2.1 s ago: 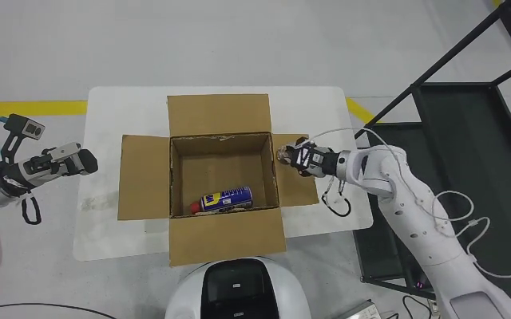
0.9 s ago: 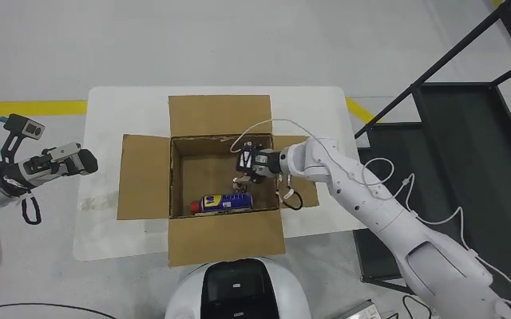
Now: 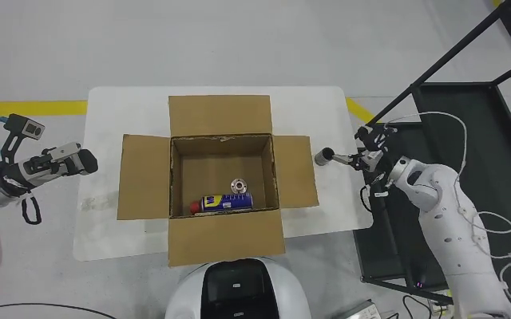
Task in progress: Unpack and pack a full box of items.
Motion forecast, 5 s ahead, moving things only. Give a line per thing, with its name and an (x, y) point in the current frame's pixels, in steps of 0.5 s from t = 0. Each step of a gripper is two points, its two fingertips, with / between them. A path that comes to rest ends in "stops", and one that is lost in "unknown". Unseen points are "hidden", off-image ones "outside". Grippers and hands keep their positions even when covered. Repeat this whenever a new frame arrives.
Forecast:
dark metal cylinder: (324, 156) (324, 156) (324, 156) (327, 154) (329, 145) (305, 137) (273, 149) (264, 154) (239, 163) (219, 170) (216, 175)
robot's right gripper: (331, 160)/(358, 129) (320, 171)/(342, 143) (313, 167)/(337, 145) (317, 160)/(325, 153) (332, 144)/(339, 137) (298, 144)/(305, 131) (264, 162)/(268, 147) (263, 163)/(267, 148) (224, 170)/(225, 156) (215, 178)/(215, 165) (213, 182)/(212, 170)

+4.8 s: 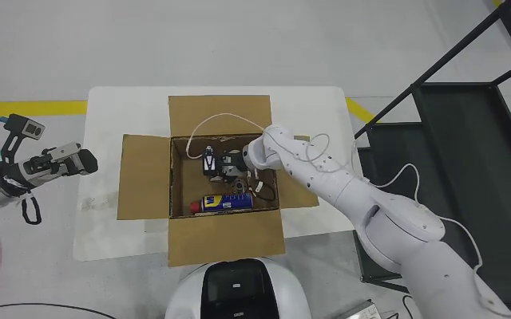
dark metal cylinder: (216, 172) (217, 179) (218, 184) stops
robot's left gripper: (99, 157)/(75, 146) (99, 157)/(75, 146) (99, 157)/(75, 146) (109, 165)/(97, 152) (136, 164)/(126, 147) (153, 151)/(132, 137) (189, 158)/(175, 143) (207, 169)/(217, 176) (190, 155)/(196, 164) (148, 142)/(147, 148) (152, 142)/(157, 144)
robot's right gripper: (212, 181)/(211, 168) (214, 186)/(212, 164) (208, 182)/(205, 137) (220, 203)/(218, 150) (232, 208)/(236, 155) (245, 192)/(255, 145) (299, 178)/(313, 152) (302, 185)/(313, 171) (299, 190)/(300, 159) (251, 210)/(253, 173) (245, 211)/(252, 174)

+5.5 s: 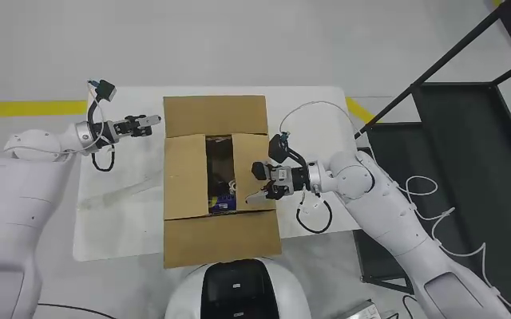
dark metal cylinder: (220, 184) (223, 184) (224, 183) (224, 183) (224, 183) (224, 183) (229, 179) hidden hidden hidden hidden
clear tape strip: (121, 194) (121, 194) (121, 194) (122, 193) (122, 191) (122, 191) (129, 203) stops
robot's left gripper: (154, 123)/(159, 119) (154, 123)/(159, 118) (163, 113)/(175, 112) (171, 106)/(186, 104) (172, 96)/(183, 95) (180, 110)/(188, 116) (180, 133)/(187, 146) (184, 155)/(189, 174) (179, 160)/(182, 179) (160, 150)/(156, 164) (156, 148)/(151, 160)
robot's right gripper: (248, 204)/(252, 170) (248, 204)/(252, 170) (271, 191)/(269, 182) (289, 195)/(289, 202) (276, 218)/(276, 229) (274, 216)/(266, 226) (281, 186)/(269, 193) (275, 177)/(268, 179) (263, 163)/(262, 169) (256, 160)/(261, 167) (256, 160)/(259, 168)

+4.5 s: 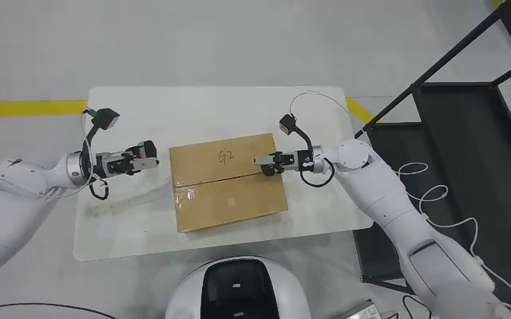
cardboard box: (228, 183) (228, 183) (228, 183) (228, 183) (228, 183) (228, 183) (228, 183) (227, 178) (224, 169) (223, 163) (224, 162)
clear tape strip: (129, 203) (129, 203) (129, 203) (129, 203) (129, 203) (129, 203) (129, 203) (130, 198) (130, 192) (130, 186) (131, 184)
robot's left gripper: (160, 150)/(156, 164) (156, 148)/(151, 160) (161, 145)/(155, 151) (159, 162)/(146, 162) (157, 159)/(144, 157) (149, 152)/(135, 150) (141, 152)/(126, 151) (133, 151)/(115, 150) (122, 152)/(103, 151) (121, 152)/(102, 149) (128, 155)/(109, 151)
robot's right gripper: (256, 160)/(261, 167) (256, 160)/(259, 168) (256, 160)/(259, 168) (256, 160)/(259, 168) (257, 159)/(258, 168) (251, 217)/(254, 212) (235, 256)/(247, 238) (222, 245)/(238, 231) (202, 237)/(220, 221) (203, 221)/(217, 211) (247, 152)/(250, 158)

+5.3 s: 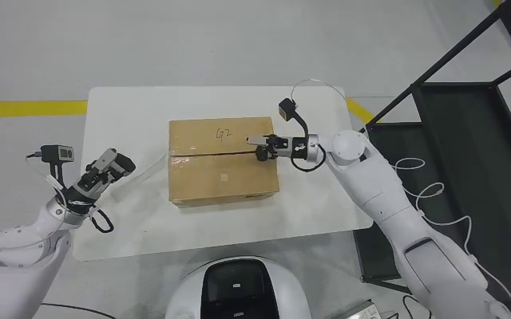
clear tape strip: (131, 184) (131, 184) (131, 184) (131, 184) (131, 184) (131, 184) (131, 184) (131, 184) (130, 182) (128, 176) (127, 170)
robot's left gripper: (131, 156)/(112, 152) (133, 158)/(113, 154) (144, 167)/(122, 161) (142, 165)/(113, 156) (136, 183)/(86, 180) (139, 185)/(89, 183) (155, 193)/(113, 185) (159, 182)/(118, 172) (153, 176)/(123, 167) (143, 173)/(128, 169) (134, 170)/(134, 170)

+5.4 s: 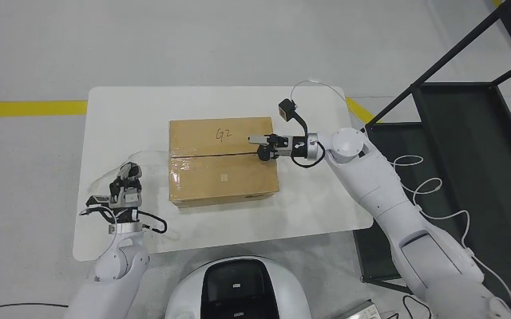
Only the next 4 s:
clear tape strip: (125, 164) (129, 156) (145, 153) (165, 152) (173, 153) (177, 155) (181, 156) (200, 158) (193, 157)
robot's left gripper: (127, 161)/(127, 161) (150, 151)/(149, 151) (173, 151)/(173, 150) (189, 154)/(190, 153) (198, 155)/(198, 155) (196, 157)/(204, 154) (196, 158)/(212, 157) (214, 157)/(235, 156) (207, 156)/(223, 154)

